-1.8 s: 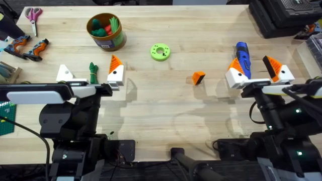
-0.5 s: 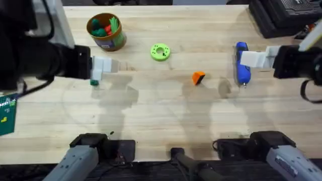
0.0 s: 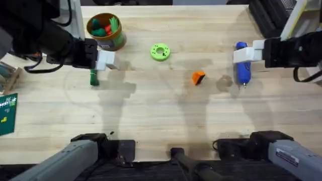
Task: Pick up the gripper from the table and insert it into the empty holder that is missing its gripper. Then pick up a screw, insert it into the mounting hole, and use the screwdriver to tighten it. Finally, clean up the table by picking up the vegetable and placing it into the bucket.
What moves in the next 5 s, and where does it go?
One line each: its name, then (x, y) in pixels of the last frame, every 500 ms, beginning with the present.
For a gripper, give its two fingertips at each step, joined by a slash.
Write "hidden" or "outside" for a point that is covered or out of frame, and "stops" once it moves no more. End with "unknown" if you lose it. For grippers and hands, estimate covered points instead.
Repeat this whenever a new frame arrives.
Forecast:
left gripper: (105, 62)/(116, 67) (97, 68)/(107, 74) (97, 66)/(109, 72) (97, 65)/(111, 70) (75, 45)/(111, 48) (49, 23)/(112, 25) (71, 42)/(128, 51) (92, 55)/(140, 69) (109, 63)/(151, 82) (119, 66)/(157, 90) (122, 67)/(160, 93)

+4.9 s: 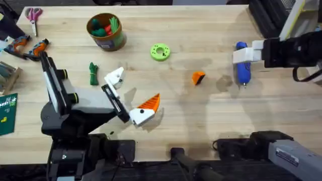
orange gripper finger with black pad: (199, 77) (199, 77) (199, 77) (199, 77) (199, 77) (198, 78) (195, 69) (184, 55) (171, 59) (160, 69) (149, 79)
right gripper: (233, 61)/(237, 55) (219, 69)/(225, 63) (204, 77)/(213, 70) (191, 84)/(203, 76) (190, 86)/(205, 76) (193, 84)/(202, 78) (192, 72)/(197, 70) (182, 54)/(187, 57) (171, 56)/(176, 62) (162, 67)/(166, 73) (154, 77)/(157, 83)

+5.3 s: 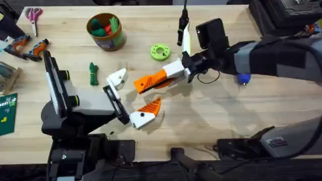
orange gripper finger with black pad: (144, 84) (139, 81) (133, 79) (133, 79) (132, 81) (131, 81) (128, 80) (126, 79) (126, 78) (127, 78) (130, 80)
left gripper: (125, 69)/(161, 97) (125, 69)/(161, 97) (125, 69)/(161, 96) (126, 70)/(161, 99) (129, 71)/(162, 103) (129, 71)/(162, 103) (138, 72)/(161, 101) (141, 71)/(159, 97) (140, 69)/(158, 96) (141, 71)/(159, 97) (145, 74)/(161, 101)
right gripper: (150, 81)/(153, 87) (144, 78)/(148, 85) (139, 77)/(143, 83) (137, 77)/(141, 83) (135, 78)/(139, 84) (132, 77)/(136, 83) (129, 76)/(133, 82) (126, 75)/(130, 81) (124, 74)/(129, 80) (124, 74)/(130, 81) (126, 73)/(133, 83)

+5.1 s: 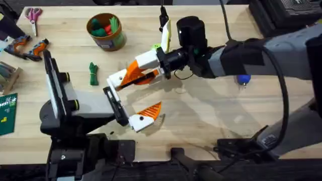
orange gripper finger with black pad: (130, 80) (137, 84) stops
left gripper: (145, 75)/(162, 102) (153, 84)/(165, 113) stops
right gripper: (127, 73)/(134, 84) (131, 69)/(141, 80) (141, 64)/(151, 75) (151, 60)/(161, 70) (159, 53)/(176, 54) (158, 53)/(176, 44) (156, 55)/(172, 46) (154, 58)/(168, 50) (156, 58)/(168, 51) (159, 60)/(168, 52) (160, 58)/(167, 53)

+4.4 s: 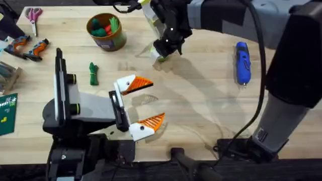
right gripper: (158, 60)/(168, 52) (160, 58)/(167, 53) (162, 57)/(166, 53) (163, 53)/(166, 51) (164, 45)/(167, 42) (143, 54)/(146, 51) (122, 80)/(125, 77) (125, 84)/(128, 82) stops

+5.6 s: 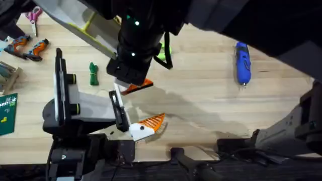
right gripper: (126, 84)/(129, 82) (126, 84)/(129, 82) (126, 84)/(129, 82) (126, 84)/(129, 82) (126, 85)/(129, 82) (126, 85)/(129, 83) (126, 86)/(129, 83) (126, 86)/(129, 84) (124, 89)/(131, 81) (120, 93)/(134, 76) (143, 57)/(166, 32)

